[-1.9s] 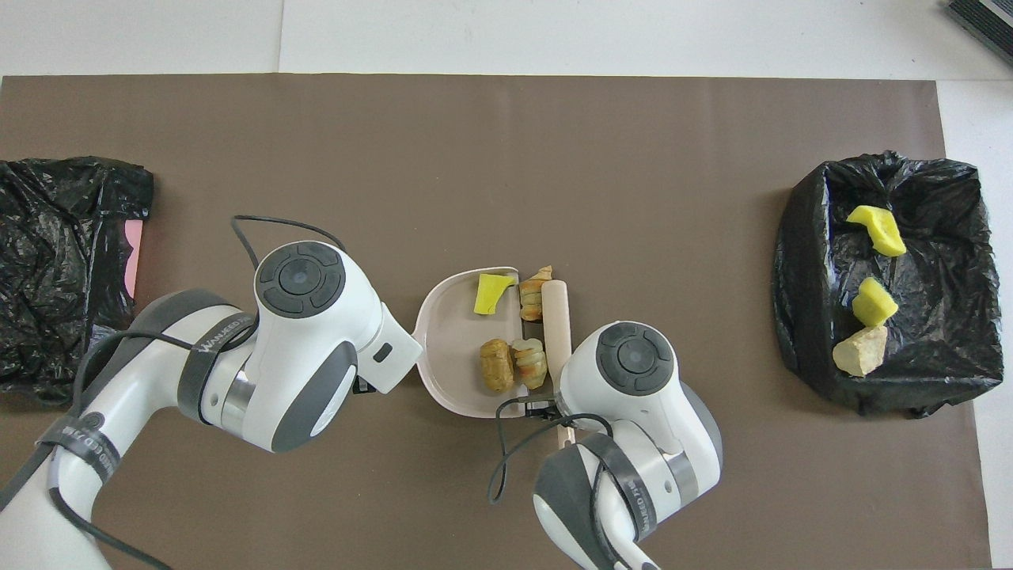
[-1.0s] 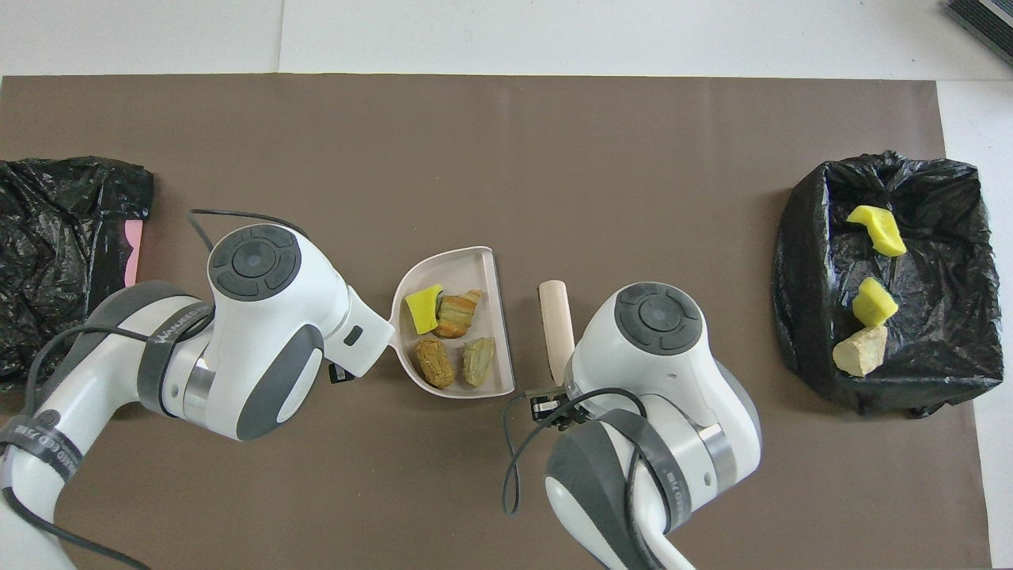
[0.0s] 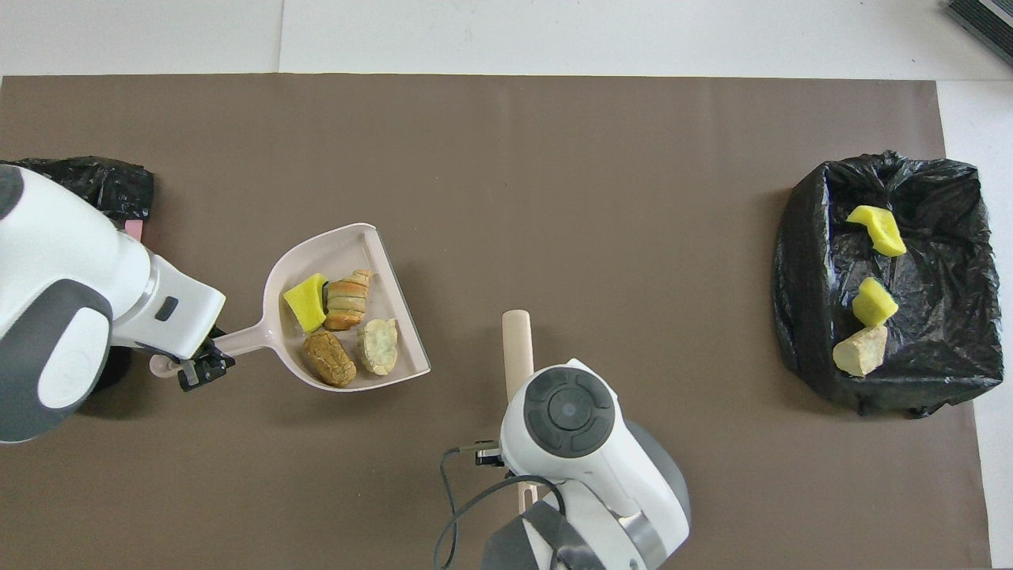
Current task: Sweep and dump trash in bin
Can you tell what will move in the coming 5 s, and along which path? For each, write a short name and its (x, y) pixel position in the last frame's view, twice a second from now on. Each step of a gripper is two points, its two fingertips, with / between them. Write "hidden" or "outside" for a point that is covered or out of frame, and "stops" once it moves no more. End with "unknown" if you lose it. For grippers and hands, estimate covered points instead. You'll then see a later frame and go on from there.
beige dustpan: (329, 314) (130, 309) (45, 313) (16, 305) (0, 301) hidden hidden (0, 253) (55, 236) (219, 222) (404, 227)
beige hand brush: (522, 416) (465, 458) stops
yellow wedge piece: (306, 299) (112, 298) (14, 304) hidden hidden (0, 277) (0, 281) hidden hidden hidden (0, 285)
striped croissant piece: (348, 298) (161, 292) (62, 295) hidden hidden (49, 293) (66, 329) (66, 329) (66, 329) hidden (66, 329)
brown nugget: (329, 358) (135, 360) (28, 369) hidden hidden (17, 337) (17, 337) (17, 337) (17, 337) hidden (17, 337)
pale bread piece: (378, 345) (187, 341) (81, 350) hidden hidden (34, 282) (55, 268) (57, 268) (59, 268) hidden (59, 268)
robot's left gripper: (186, 360)/(180, 339) outside outside outside outside outside outside outside outside (168, 328)/(144, 317) (381, 324)/(358, 319)
robot's right gripper: (513, 476)/(495, 477) (480, 499)/(464, 500) (495, 502)/(448, 506) (535, 456)/(468, 464) (621, 383)/(546, 398) (751, 318)/(672, 334) (869, 288)/(788, 304) (945, 252)/(861, 258) outside/(923, 243) outside/(930, 272) outside/(932, 289)

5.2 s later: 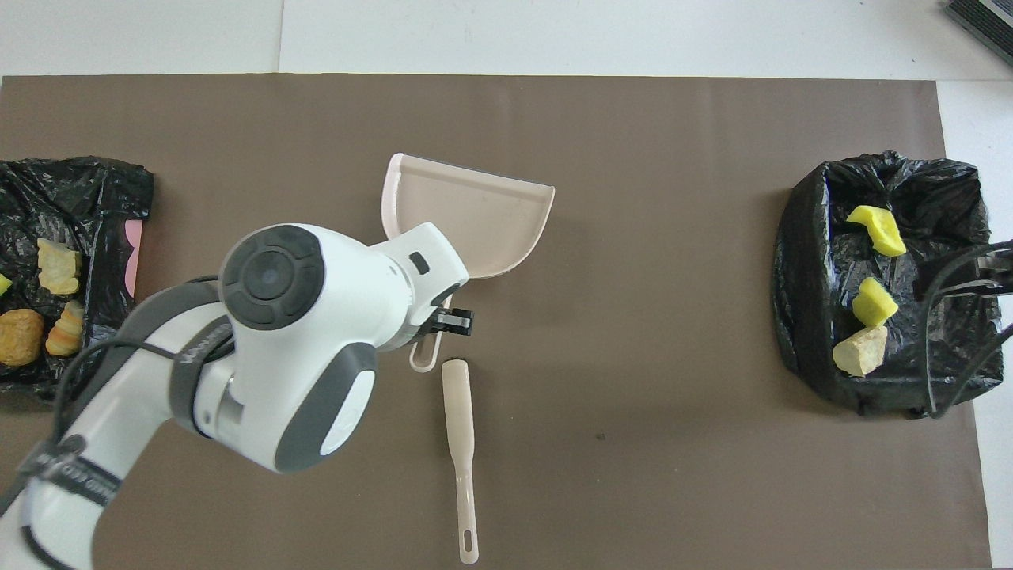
beige dustpan: (462, 231) (497, 239) (491, 232) (490, 242) stops
robot's left gripper: (449, 319)/(427, 315) (483, 312)/(464, 309) (482, 316)/(463, 313) (487, 319)/(468, 317) (499, 303)/(443, 301) (405, 273)/(339, 280) (304, 279)/(229, 283) (205, 285)/(121, 286) (148, 304)/(60, 307) (141, 303)/(53, 302) (85, 260)/outside

